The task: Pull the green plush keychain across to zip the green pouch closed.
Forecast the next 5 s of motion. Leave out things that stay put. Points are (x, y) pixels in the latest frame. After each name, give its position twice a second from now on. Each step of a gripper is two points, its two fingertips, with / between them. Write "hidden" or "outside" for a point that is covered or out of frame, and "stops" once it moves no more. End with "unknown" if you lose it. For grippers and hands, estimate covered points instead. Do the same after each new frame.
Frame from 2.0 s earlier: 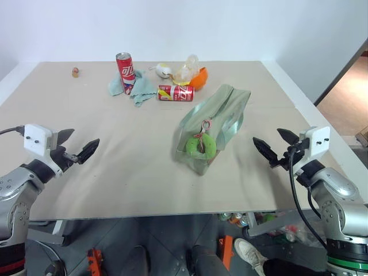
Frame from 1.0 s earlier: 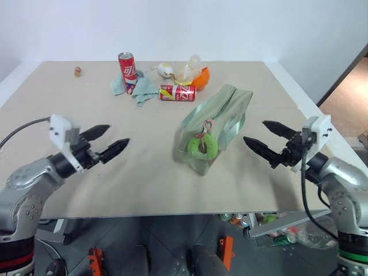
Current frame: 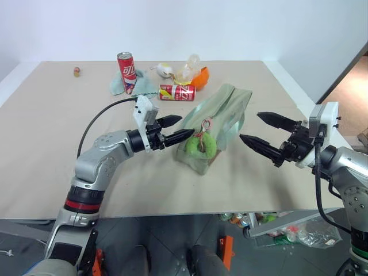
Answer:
green zipper pouch: (214, 126) (213, 126) (183, 141) (180, 138) (175, 139) (173, 139) (172, 139) (171, 139) (173, 139) stops
green plush keychain: (202, 144) (193, 137) (136, 139) (131, 128) (125, 138) (123, 139) (119, 137) (116, 133) (140, 121) (170, 114) (161, 112)
left gripper: (183, 117)/(195, 130) (185, 122)/(190, 125) (137, 123)/(138, 128) (138, 111)/(134, 122) (114, 105)/(125, 124) (103, 113)/(119, 129) (106, 126)/(121, 137) (109, 134)/(118, 139) (135, 122)/(139, 125) (158, 117)/(165, 127) (125, 125)/(140, 144)
right gripper: (256, 114)/(239, 135) (249, 111)/(234, 135) (243, 107)/(229, 132) (232, 107)/(219, 132) (225, 118)/(216, 134) (224, 124)/(216, 133) (222, 125)/(216, 132) (222, 127)/(215, 132) (224, 126)/(217, 131) stops

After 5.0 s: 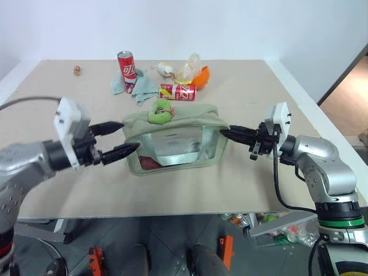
green zipper pouch: (175, 139) (175, 139) (177, 141) (181, 142) (182, 142) (184, 139) (182, 135) (182, 141) (183, 146) stops
green plush keychain: (161, 112) (160, 112) (164, 112) (169, 111) (172, 106) (187, 89) (172, 113) (172, 121) (174, 128) (171, 132) (169, 122)
left gripper: (125, 125)/(140, 144) (128, 129)/(138, 136) (137, 133)/(141, 135) (143, 132)/(147, 134) (143, 132)/(147, 133) (144, 129)/(148, 131) (142, 122)/(146, 124) (143, 138)/(147, 140) (144, 140)/(148, 143) (144, 138)/(148, 139) (142, 135)/(146, 137)
right gripper: (225, 126)/(219, 131) (224, 125)/(219, 130) (214, 109)/(209, 133) (171, 105)/(165, 132) (174, 109)/(172, 114) (195, 85)/(192, 90) (237, 81)/(236, 85) (203, 59)/(191, 85) (182, 96)/(179, 121) (174, 119)/(176, 135) (171, 118)/(171, 123)

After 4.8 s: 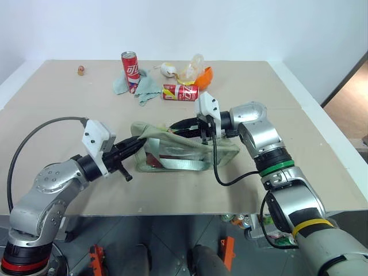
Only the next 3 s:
green zipper pouch: (183, 147) (183, 144) (181, 137) (181, 126) (180, 123) stops
green plush keychain: (168, 132) (170, 107) (186, 85) (225, 81) (242, 101) (233, 119) (225, 135)
left gripper: (143, 136)/(147, 138) (141, 133)/(145, 135) (139, 125)/(143, 127) (139, 116)/(144, 118) (137, 112)/(144, 116) (130, 109)/(145, 118) (122, 105)/(144, 119)
right gripper: (169, 127)/(170, 133) (174, 104)/(173, 109) (193, 83)/(190, 89) (229, 81)/(227, 86) (249, 93)/(243, 99) (248, 93)/(234, 102) (250, 90)/(228, 105)

